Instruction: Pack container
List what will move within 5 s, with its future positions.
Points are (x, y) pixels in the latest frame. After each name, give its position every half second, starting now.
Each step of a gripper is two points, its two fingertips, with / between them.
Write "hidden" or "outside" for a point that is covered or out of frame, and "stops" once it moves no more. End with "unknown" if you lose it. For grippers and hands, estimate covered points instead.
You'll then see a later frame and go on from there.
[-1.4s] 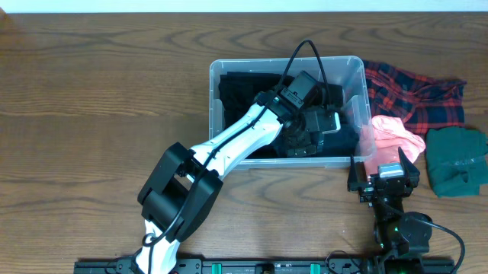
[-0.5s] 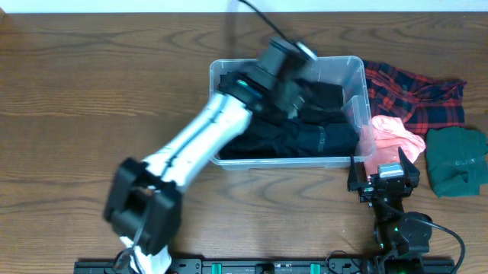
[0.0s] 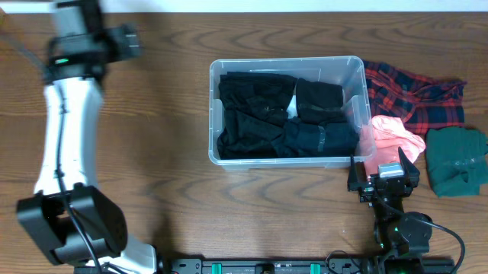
robot's left gripper: (79, 46)/(119, 36) outside/(21, 66) outside/(4, 75) stops
robot's right gripper: (353, 155)/(397, 149) (353, 155)/(397, 149) (354, 153)/(398, 147) (363, 155)/(409, 151) (388, 121)/(436, 123) (402, 118)/(441, 125) (401, 127)/(437, 139) (396, 138)/(429, 153) (389, 145)/(421, 161) (388, 143)/(419, 158) (388, 141)/(419, 156)

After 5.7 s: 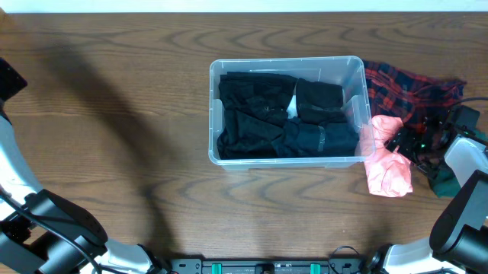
pink garment: (390, 156) (388, 157) (386, 169) (381, 100) (346, 79) (325, 91) (323, 95) stops
robot's right gripper: (386, 145)/(414, 165) (390, 153)/(398, 160) (393, 163)/(396, 166) (402, 81)/(406, 83) (336, 72)/(340, 72) (327, 85)/(331, 86) (325, 88)/(328, 89) (315, 87)/(346, 93) (321, 71)/(351, 68) (328, 96)/(329, 96) (327, 103)/(329, 103)

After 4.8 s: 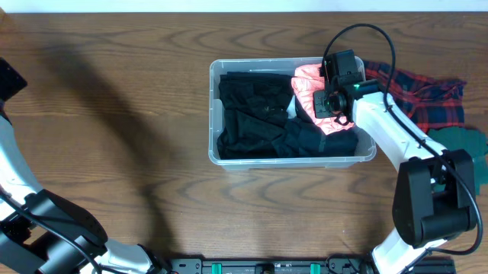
robot's right gripper: (325, 103)/(328, 103) (328, 104)/(330, 104) (318, 128)/(324, 127) (322, 126)/(327, 126) (320, 79)/(325, 78) (328, 82)/(337, 81) (327, 99)/(336, 97) (396, 95)/(420, 104) (459, 132)/(483, 168) (470, 163)/(481, 200) (460, 162)/(470, 199)

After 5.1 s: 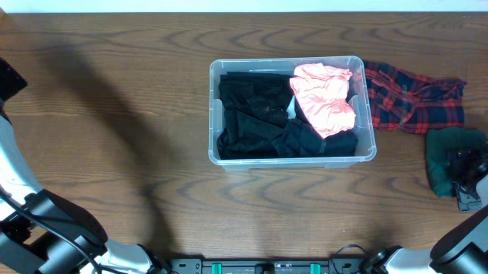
folded dark green garment: (456, 161) (456, 161) (449, 155) (437, 133) (393, 71) (310, 85) (259, 96) (260, 99) (261, 103) stops
robot's right gripper: (459, 162)/(468, 198) (456, 163)/(464, 189) (457, 170)/(458, 172) (451, 134)/(452, 136) (392, 73)/(395, 74) (290, 80)/(292, 79) (264, 104)/(266, 103) (257, 109)/(277, 99) (265, 105)/(296, 89) (269, 89)/(282, 81) (263, 87)/(263, 87)

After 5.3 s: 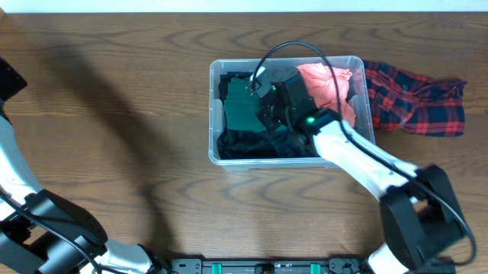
robot's right gripper: (262, 99)/(262, 99) (267, 97)/(267, 97) (253, 74)/(253, 74) (243, 97)/(243, 97) (265, 72)/(267, 71) (298, 102)/(299, 101) (297, 103)/(297, 103) (298, 85)/(298, 85) (286, 104)/(286, 104) (286, 113)/(286, 113) (277, 91)/(277, 90)

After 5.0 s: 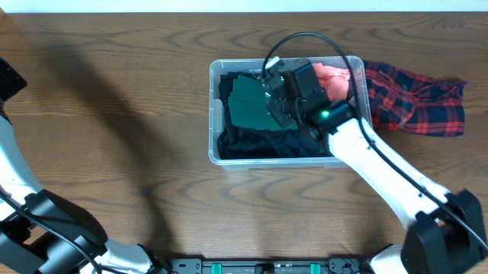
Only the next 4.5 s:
robot's right gripper: (277, 91)/(277, 90) (255, 100)/(256, 98) (253, 99)/(262, 92) (350, 76)/(376, 73) (414, 83)/(456, 94) (452, 87)/outside (454, 84)/outside (444, 97)/(473, 113) (438, 103)/(464, 118) (435, 105)/(452, 115)

